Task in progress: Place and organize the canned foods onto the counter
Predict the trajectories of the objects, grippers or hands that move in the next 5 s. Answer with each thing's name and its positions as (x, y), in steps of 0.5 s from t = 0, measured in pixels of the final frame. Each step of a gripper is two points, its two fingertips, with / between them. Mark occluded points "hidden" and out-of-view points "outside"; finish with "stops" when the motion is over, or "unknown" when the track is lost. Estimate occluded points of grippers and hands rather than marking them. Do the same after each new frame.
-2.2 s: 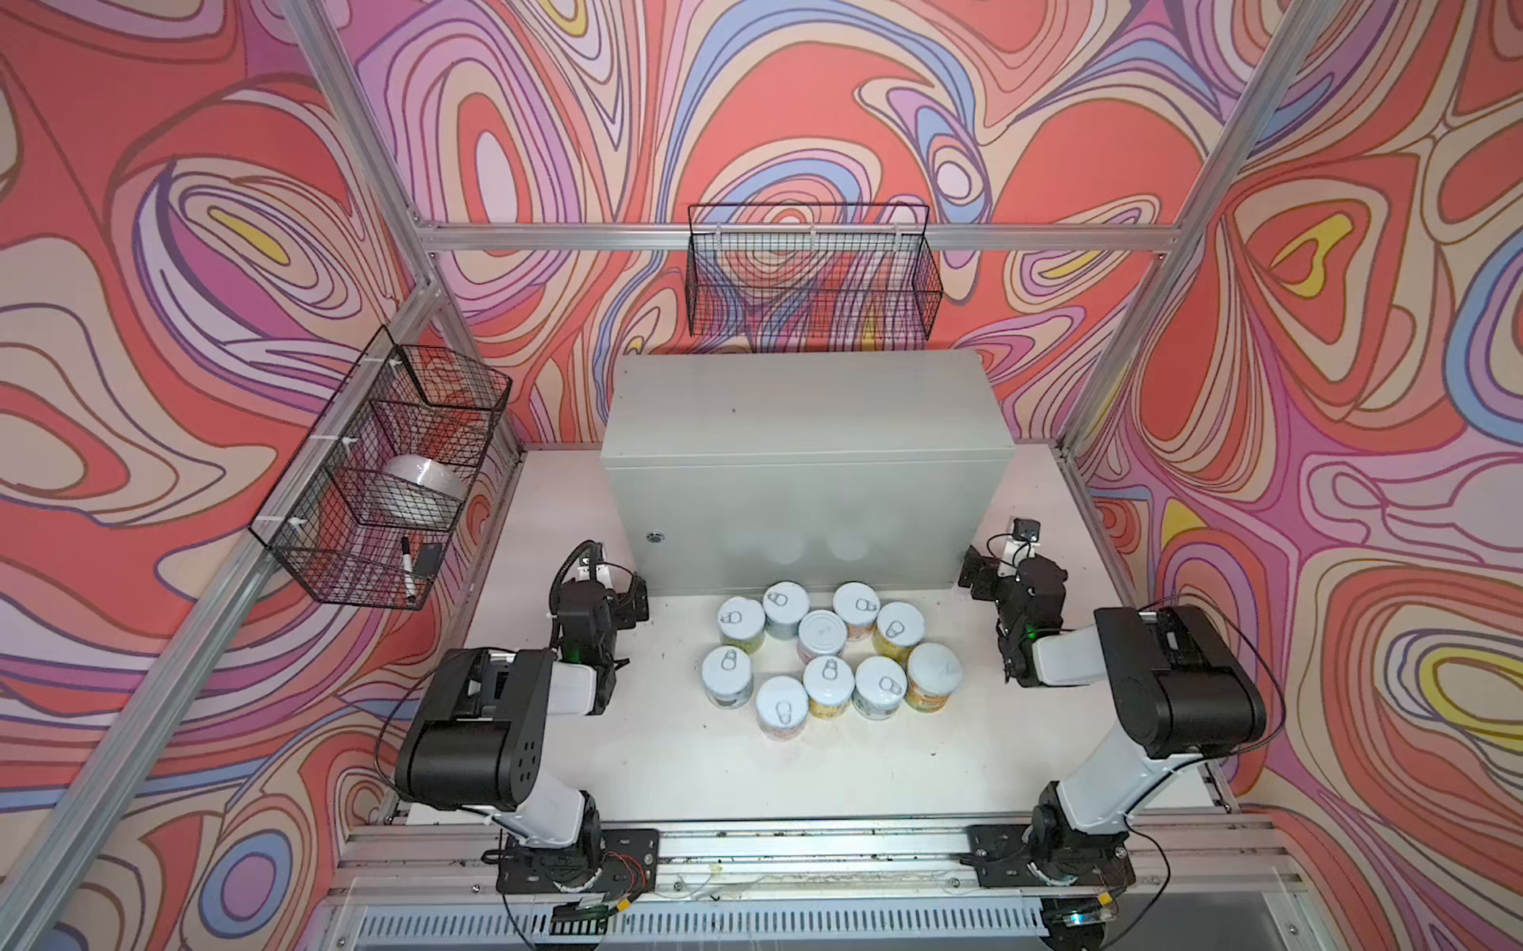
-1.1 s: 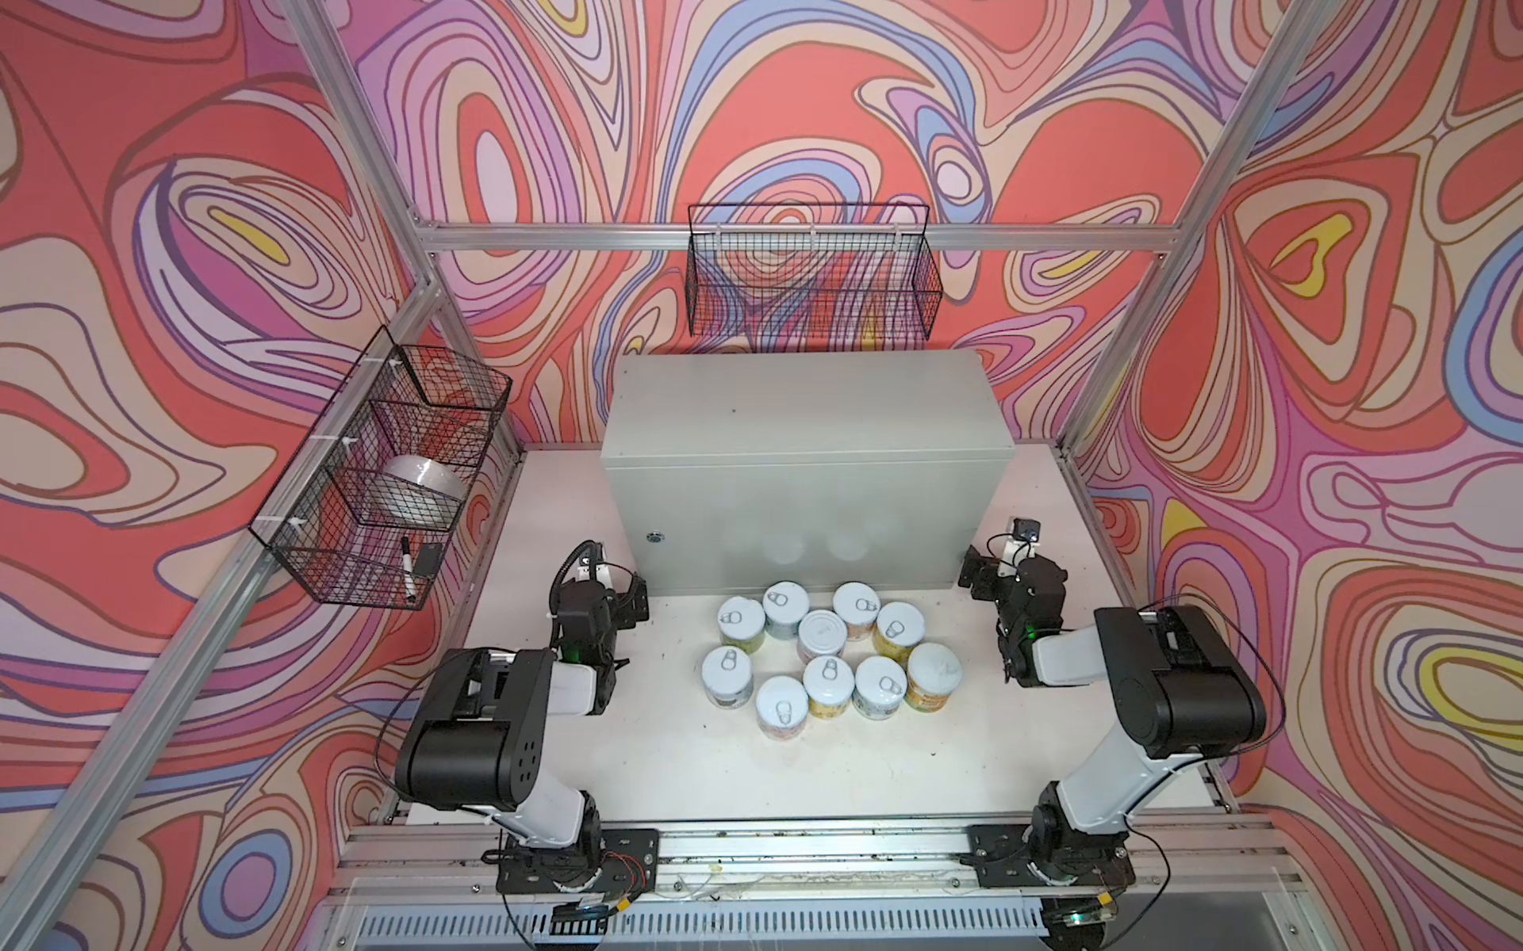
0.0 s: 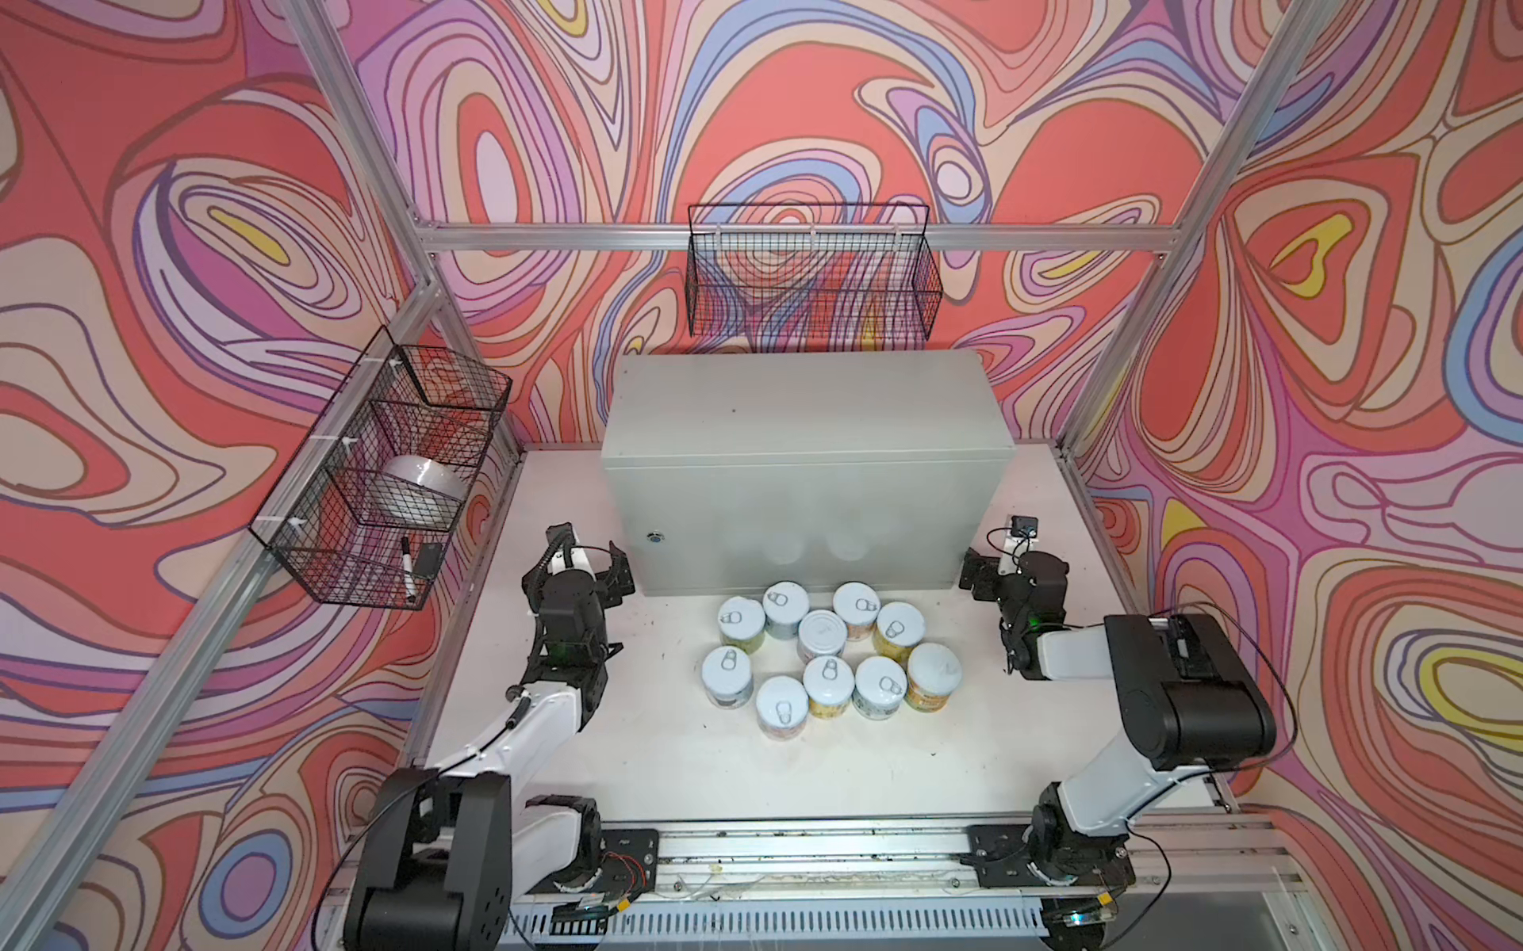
robot's left gripper: (547, 560)/(610, 545) (568, 555)/(631, 534) (594, 574)/(657, 557) (593, 592)/(657, 574) (618, 613)/(678, 601) (670, 658)/(731, 663) (694, 663)/(752, 674) (694, 669)/(750, 679) (696, 672)/(747, 679) (691, 669)/(743, 675) (693, 669)/(736, 674)
robot's right gripper: (965, 548)/(1018, 552) (1005, 498)/(1060, 520) (963, 553)/(1020, 568) (882, 594)/(935, 594) (831, 614)/(885, 607) (827, 614)/(882, 609) (823, 617)/(877, 613) stops

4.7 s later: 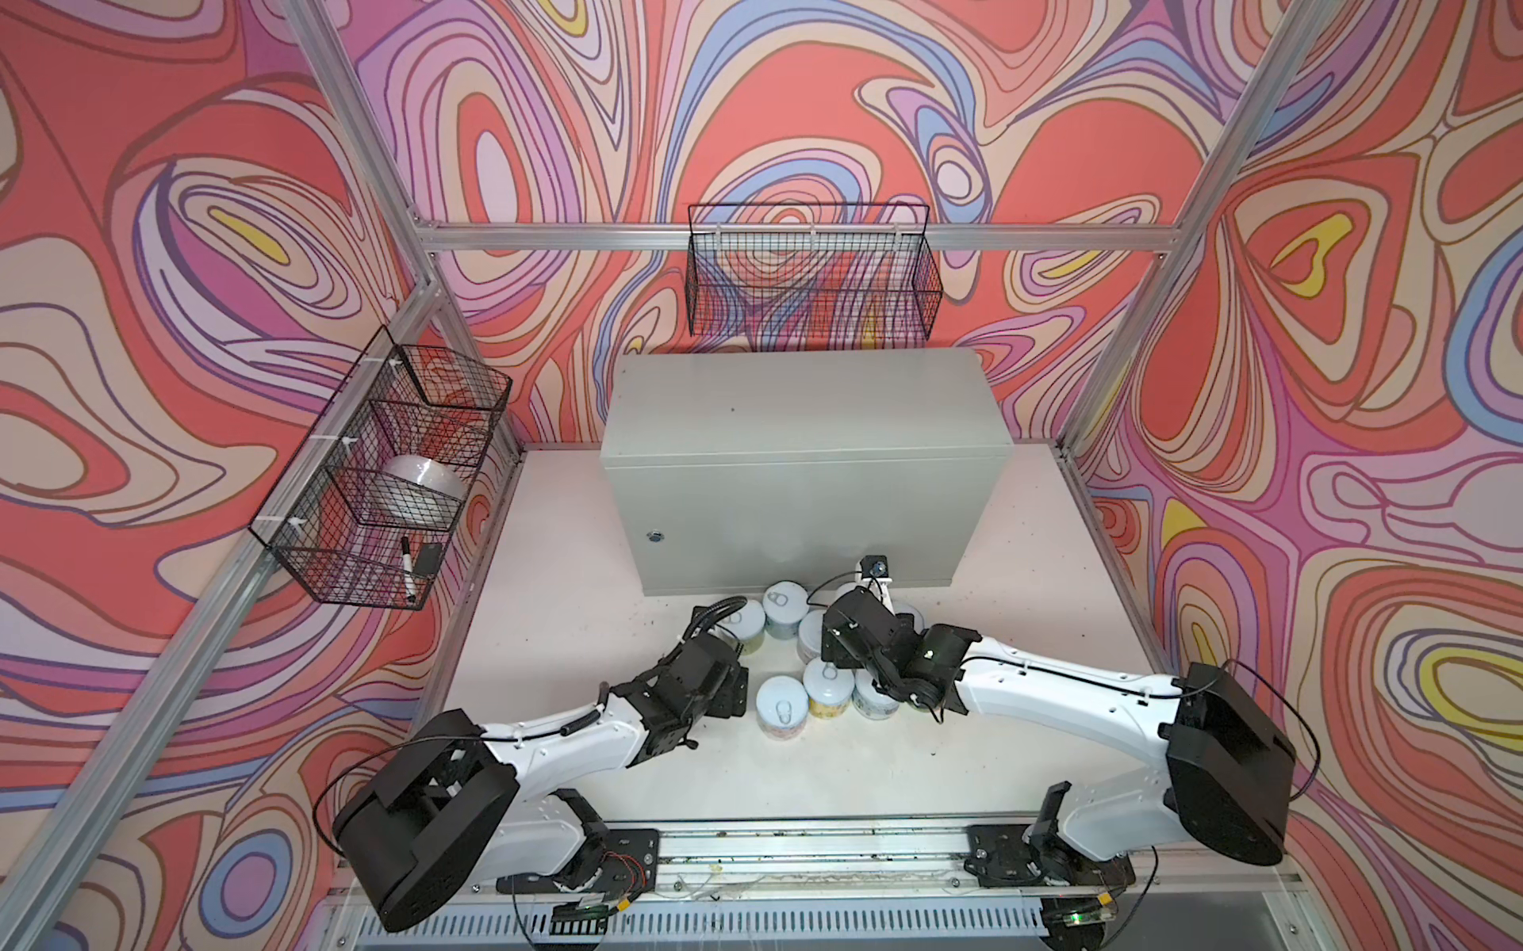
robot's left gripper: (690, 670)/(741, 676) (691, 670)/(734, 676) (672, 631)/(722, 636) (625, 491)/(689, 496) (605, 413)/(666, 413) (621, 422)/(676, 420) (619, 416)/(679, 413) (600, 424)/(666, 420) (610, 411)/(657, 408) (619, 394)/(666, 392) (620, 375)/(665, 372)
robot's right gripper: (826, 624)/(878, 622) (827, 624)/(879, 623) (828, 622)/(880, 620) (826, 587)/(880, 585) (808, 545)/(864, 542) (808, 536)/(865, 533) stops

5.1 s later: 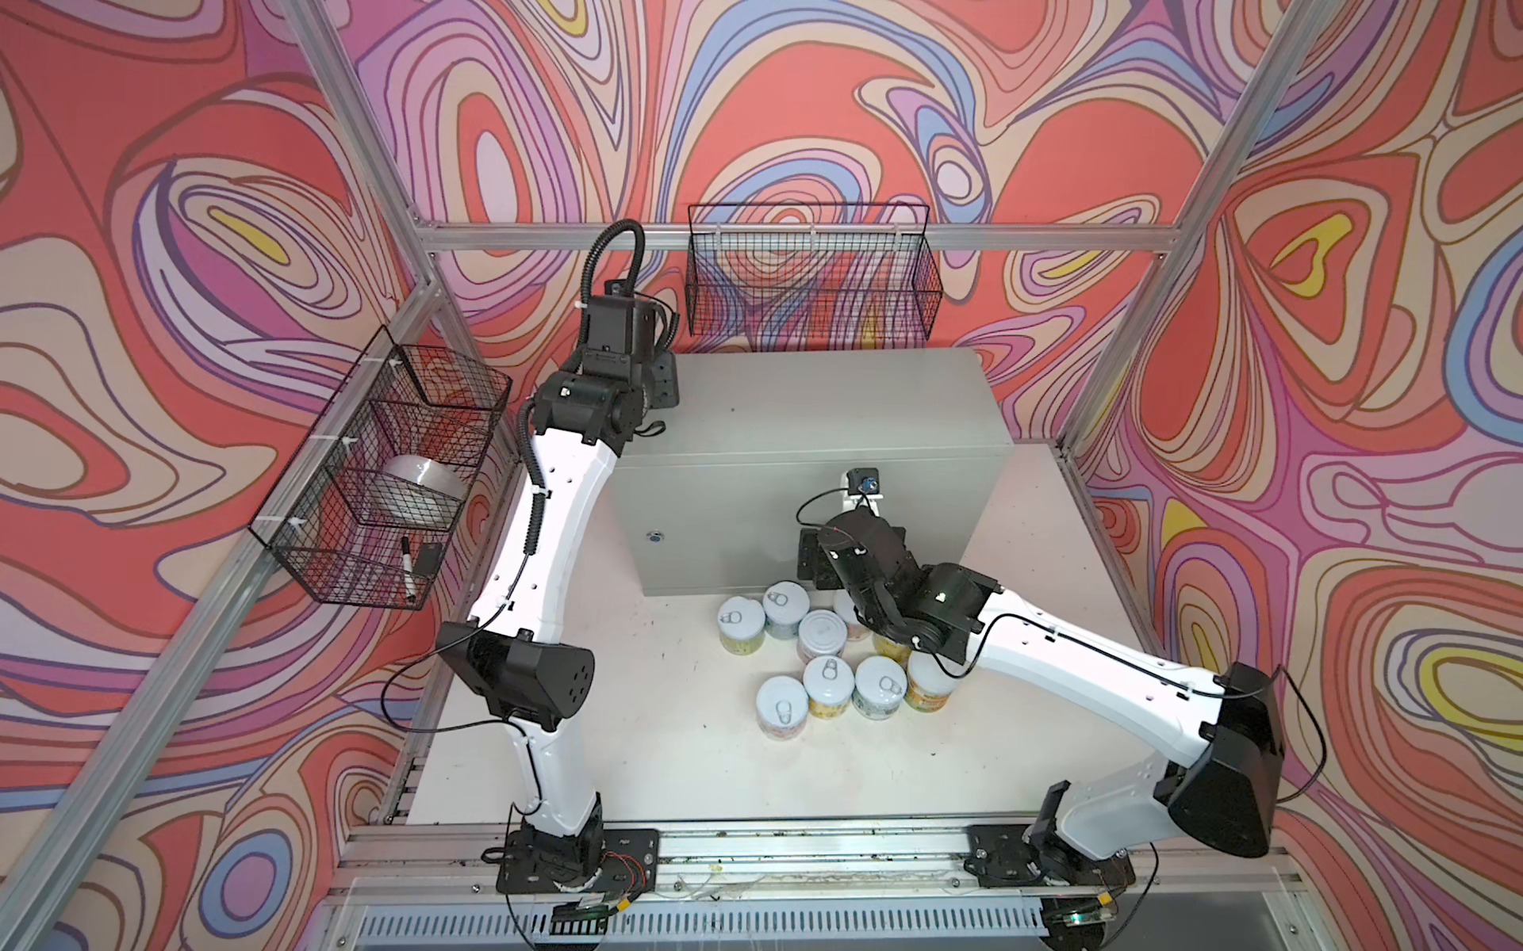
green-label can: (740, 625) (740, 625) (740, 625) (740, 625) (740, 625) (740, 625) (740, 625) (741, 624) (742, 620) (739, 616) (720, 594)
robot's left gripper: (617, 374)/(662, 370) (620, 367)/(665, 363) (605, 370)/(675, 366) (583, 428)/(666, 428) (668, 580)/(735, 597) (692, 630)/(750, 647) (716, 621)/(770, 638) (725, 622)/(770, 634) (729, 611)/(772, 621) (729, 610)/(770, 619) (702, 589)/(748, 599)
robot's right gripper: (804, 532)/(865, 529) (806, 531)/(867, 529) (805, 526)/(866, 523) (814, 530)/(876, 524) (831, 559)/(890, 554) (831, 591)/(888, 587) (823, 596)/(879, 593) (822, 595)/(878, 591) stops

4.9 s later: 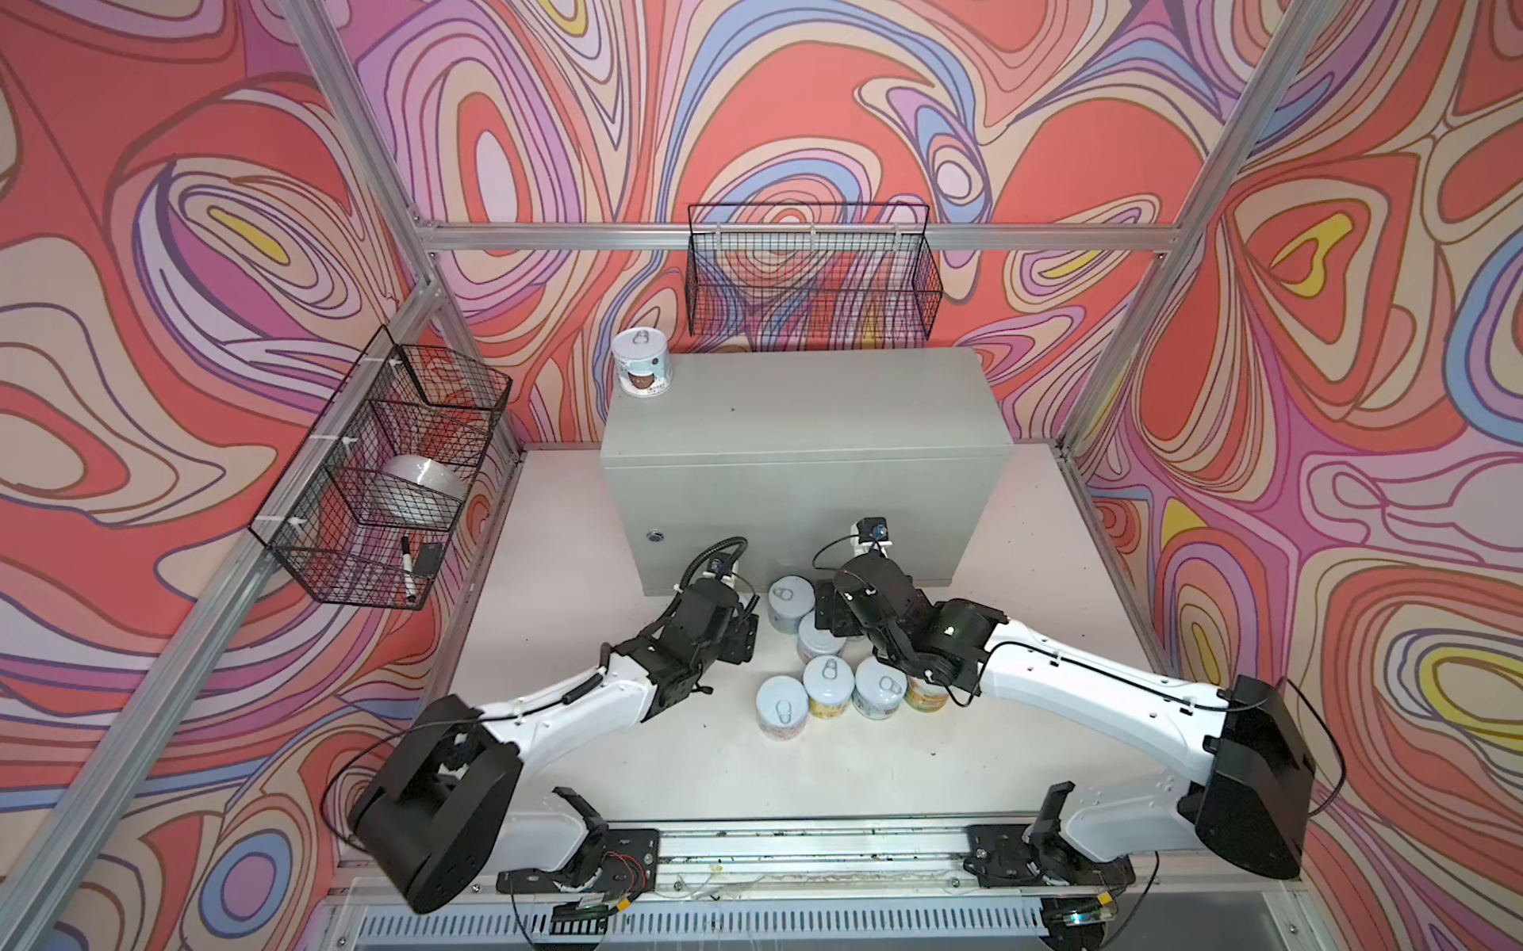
green-label can: (731, 611) (676, 526) (641, 466) (638, 443) (635, 420) (633, 407) stops
robot's left gripper: (708, 607)/(752, 617) (666, 531)/(721, 538) (602, 440)/(669, 448) (600, 411)/(661, 415) (606, 393)/(664, 395) (617, 400)/(672, 402) (612, 398)/(668, 399) (605, 392)/(672, 394) (605, 401)/(677, 403) (596, 397)/(671, 398) (596, 418)/(641, 420)
robot's right gripper: (816, 587)/(871, 583) (814, 566)/(870, 560) (813, 535)/(871, 529) (811, 530)/(869, 525) (811, 523)/(868, 519) (813, 521)/(871, 518) (814, 520)/(871, 518) (812, 521)/(870, 519) stops

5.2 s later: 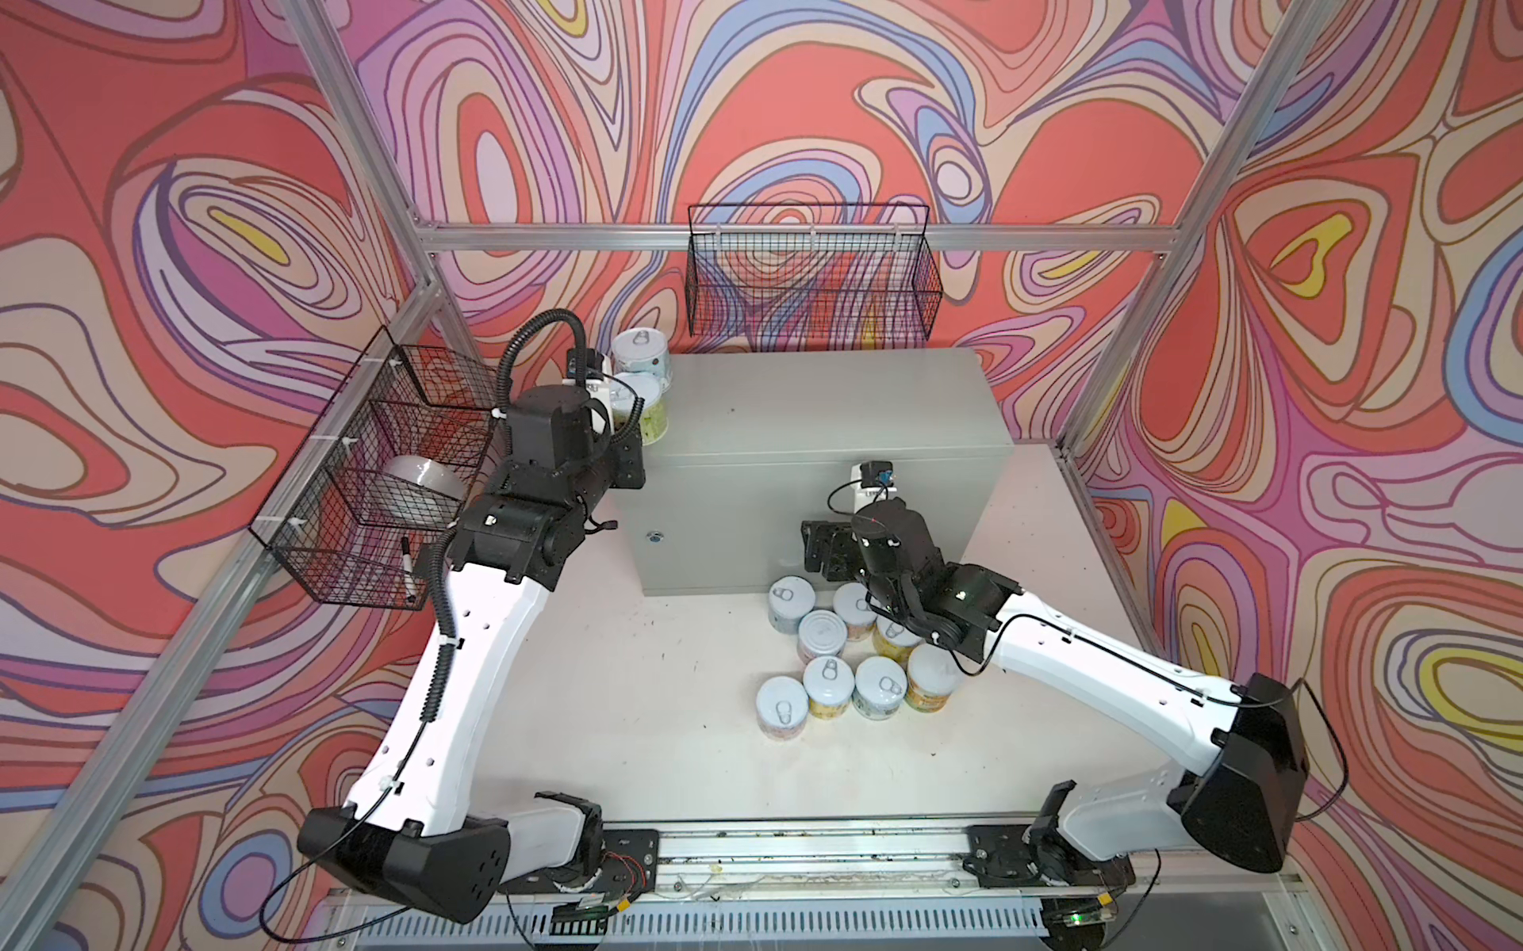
robot's left gripper: (604, 427)/(639, 428) (608, 426)/(642, 427) (584, 432)/(657, 431) (657, 535)/(725, 555) (685, 599)/(746, 621) (729, 658)/(779, 690) (760, 688)/(804, 727) (760, 691)/(805, 725) (765, 683)/(806, 713) (766, 676)/(806, 703) (762, 671)/(798, 692)
robot's right gripper: (804, 525)/(859, 523) (806, 526)/(862, 524) (809, 529)/(864, 527) (814, 550)/(868, 543) (829, 587)/(884, 582) (837, 594)/(894, 591) (842, 590)/(900, 589) (843, 588)/(901, 588) (843, 588)/(900, 587) stops

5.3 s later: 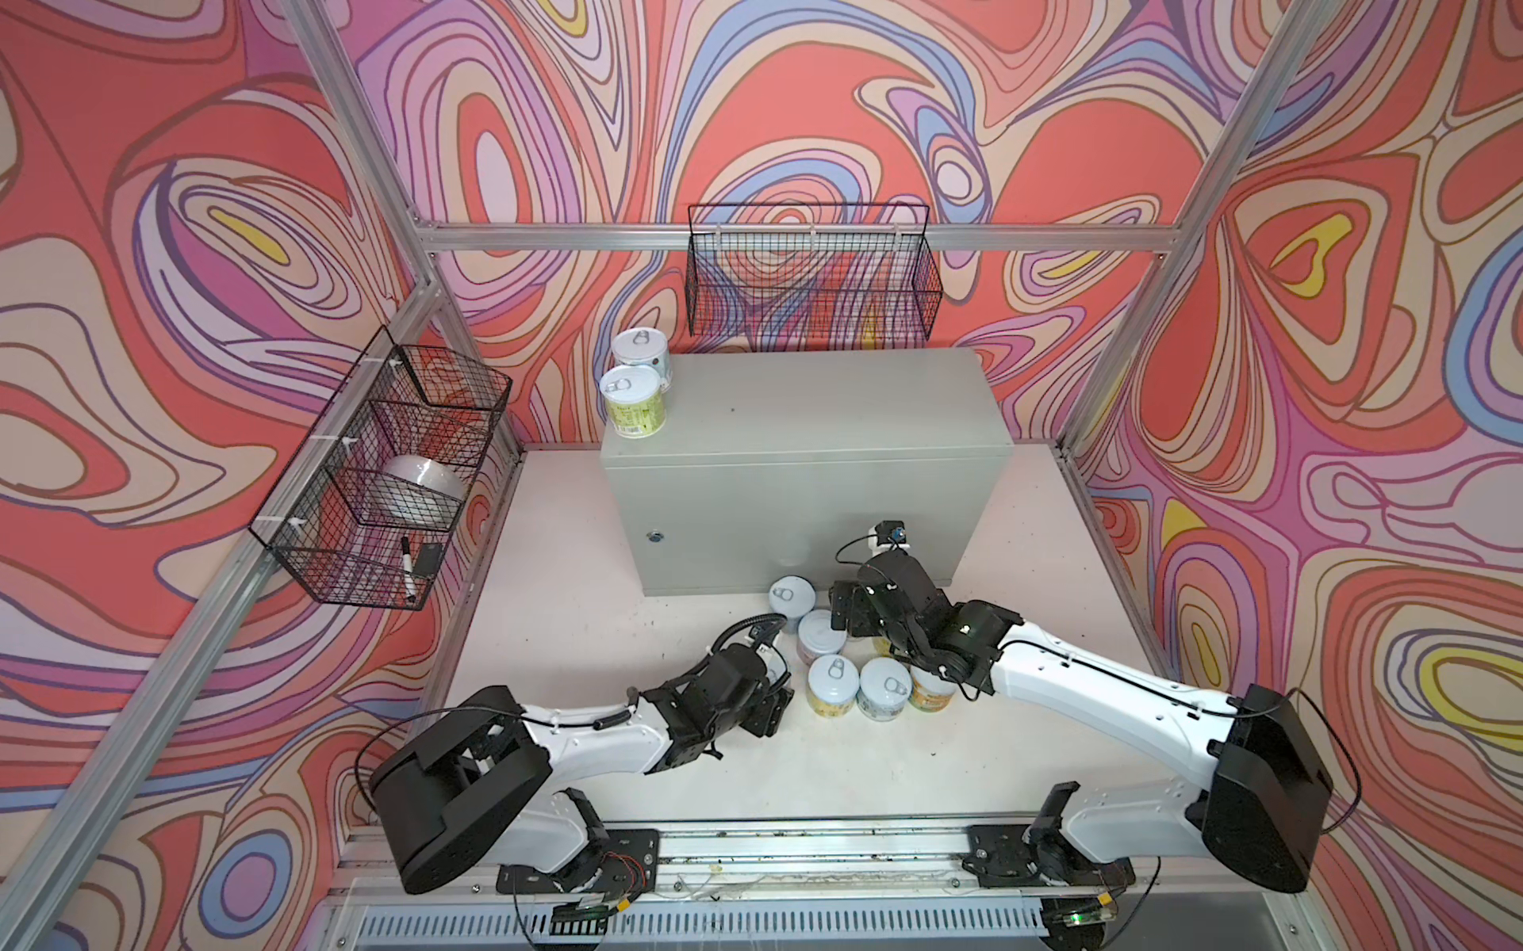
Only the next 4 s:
pink-label can: (764, 680) (764, 603) (758, 512) (749, 417) (734, 403) stops
robot's left gripper: (752, 672)/(789, 693) (746, 592)/(792, 611) (738, 502)/(791, 518) (732, 413)/(786, 426) (711, 408)/(762, 417) (709, 400)/(760, 408) (694, 375)/(765, 386) (657, 324)/(736, 336) (602, 382)/(690, 394)
robot's right gripper: (831, 590)/(886, 588) (831, 563)/(887, 561) (865, 497)/(929, 498) (867, 464)/(933, 465) (855, 453)/(919, 453) (839, 456)/(900, 454) (835, 455)/(898, 453) (831, 437)/(888, 434) (795, 419)/(840, 409)

